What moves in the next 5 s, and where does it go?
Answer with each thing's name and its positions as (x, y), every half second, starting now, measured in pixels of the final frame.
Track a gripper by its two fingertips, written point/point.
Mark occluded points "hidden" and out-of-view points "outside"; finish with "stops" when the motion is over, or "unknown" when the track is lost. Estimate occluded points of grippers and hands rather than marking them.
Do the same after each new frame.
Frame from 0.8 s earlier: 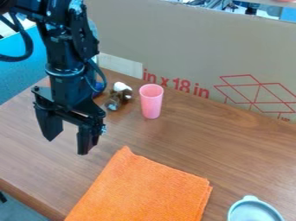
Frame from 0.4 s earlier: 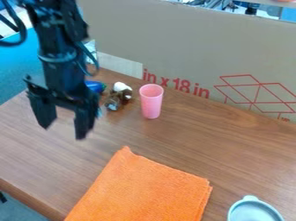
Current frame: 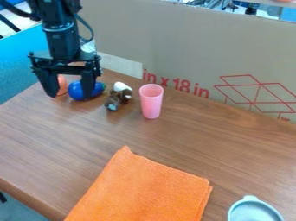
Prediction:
orange toy carrot with green leaves: (57, 77) (57, 77) (57, 77) (57, 77) (55, 77) (53, 77) (51, 78) (47, 85) (22, 109) (85, 128) (94, 132)
black robot gripper: (53, 97)/(87, 98) (48, 79)/(81, 80) (40, 68)/(72, 67) (32, 68)/(62, 64) (35, 68)/(59, 65) (38, 68)/(56, 66) (44, 70)/(53, 68) (37, 73)/(47, 72) (6, 95)/(18, 93) (72, 113)/(82, 114) (82, 117)/(92, 118)

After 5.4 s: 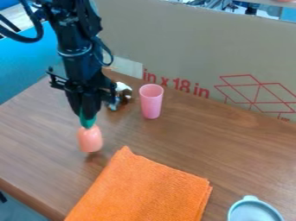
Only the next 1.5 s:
orange toy carrot with green leaves: (90, 132) (90, 136) (91, 139) (92, 142)
black robot gripper: (80, 116)/(89, 119) (76, 115)/(94, 119) (73, 113)/(98, 119) (71, 112)/(102, 119)

